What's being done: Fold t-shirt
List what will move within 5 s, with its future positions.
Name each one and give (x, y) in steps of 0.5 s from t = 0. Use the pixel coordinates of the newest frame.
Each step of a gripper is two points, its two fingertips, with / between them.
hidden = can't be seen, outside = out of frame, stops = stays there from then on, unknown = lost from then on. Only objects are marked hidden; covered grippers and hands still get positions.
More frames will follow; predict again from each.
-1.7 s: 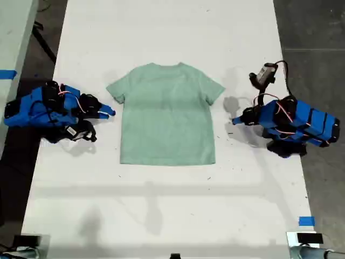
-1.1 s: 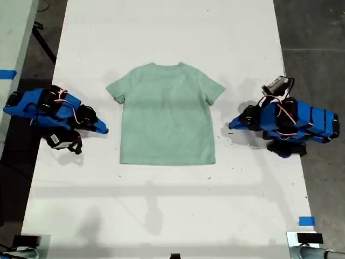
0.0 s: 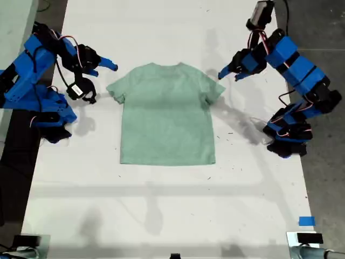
green t-shirt: (167, 113) (167, 113) (167, 113) (171, 112) (172, 112) (170, 113) (169, 113) (169, 113) (166, 112) (163, 110) (156, 106)
robot's left gripper: (99, 75)/(114, 73) (102, 77)/(119, 74) (102, 81)/(119, 78) (103, 81)/(119, 78) (103, 80)/(120, 78) (104, 80)/(120, 78) (105, 82)/(121, 79) (111, 82)/(127, 80) (116, 85)/(130, 84) (120, 81)/(121, 81) (110, 64)/(111, 64)
robot's right gripper: (236, 79)/(224, 77) (231, 77)/(216, 76) (228, 89)/(215, 90) (224, 85)/(224, 85) (207, 72)/(207, 72) (187, 84)/(187, 84) (178, 78)/(167, 77) (197, 76)/(188, 75) (211, 83)/(203, 82) (215, 88)/(209, 87) (219, 89)/(215, 89)

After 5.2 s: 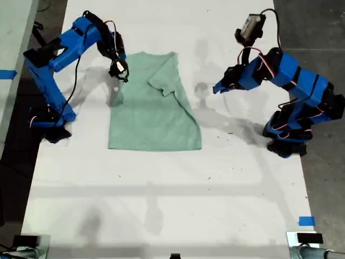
robot's left gripper: (124, 63)/(124, 63) (154, 68)/(165, 68) (132, 74)/(147, 77) (111, 117)/(126, 122) (110, 119)/(125, 123) (110, 119)/(125, 124) (110, 120)/(125, 124) (110, 120)/(125, 125) (110, 134)/(125, 138) (116, 144)/(131, 147) (121, 146)/(122, 146)
robot's right gripper: (220, 90)/(217, 90) (222, 95)/(219, 95) (220, 116)/(209, 117) (215, 133)/(202, 136) (206, 137)/(195, 140) (207, 135)/(206, 135) (183, 132)/(182, 132) (181, 126)/(169, 130) (202, 117)/(191, 119) (205, 117)/(196, 119) (210, 120)/(201, 121)

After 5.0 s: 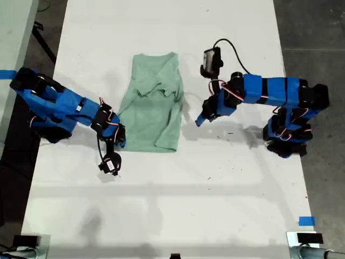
green t-shirt: (151, 105) (147, 106) (152, 105) (152, 105) (152, 105) (152, 105) (152, 105) (152, 105) (152, 105) (154, 113) (155, 120)
robot's left gripper: (121, 146)/(122, 146) (114, 135)/(115, 135) (143, 145)/(146, 146) (125, 130)/(145, 139) (107, 129)/(116, 130) (119, 137)/(135, 141) (124, 142)/(139, 146) (128, 142)/(141, 146) (132, 144)/(132, 144) (133, 151)/(134, 151) (130, 163)/(130, 163)
robot's right gripper: (210, 120)/(201, 121) (209, 120)/(201, 122) (209, 122)/(202, 124) (209, 123)/(202, 124) (208, 127)/(197, 128) (190, 136)/(175, 139) (182, 139)/(168, 142) (173, 143)/(160, 144) (168, 145)/(168, 145) (179, 154)/(178, 154) (181, 160)/(181, 160)

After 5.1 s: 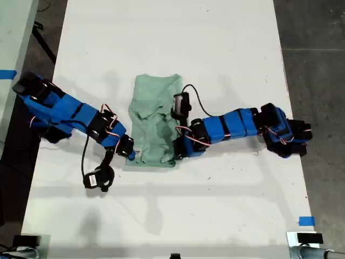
green t-shirt: (155, 121) (160, 106) (163, 98) (163, 97) (163, 96) (163, 96) (163, 96) (163, 96) (163, 95) (162, 91) (161, 88)
robot's left gripper: (130, 160)/(131, 160) (140, 112)/(140, 112) (140, 90)/(140, 90) (140, 81)/(158, 81) (128, 70)/(132, 69) (119, 88)/(119, 88) (113, 109)/(113, 109) (111, 115)/(111, 115) (110, 119)/(110, 119) stops
robot's right gripper: (181, 157)/(181, 157) (178, 117)/(177, 118) (180, 93)/(180, 93) (181, 82)/(167, 80) (197, 71)/(182, 68) (224, 86)/(224, 86) (226, 109)/(226, 109) (173, 119)/(173, 119) (169, 103)/(169, 103) (166, 66)/(166, 66) (182, 60)/(182, 60)

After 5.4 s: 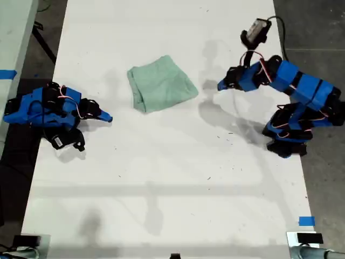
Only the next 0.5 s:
robot's right gripper: (220, 86)/(220, 86) (235, 123)/(234, 122)

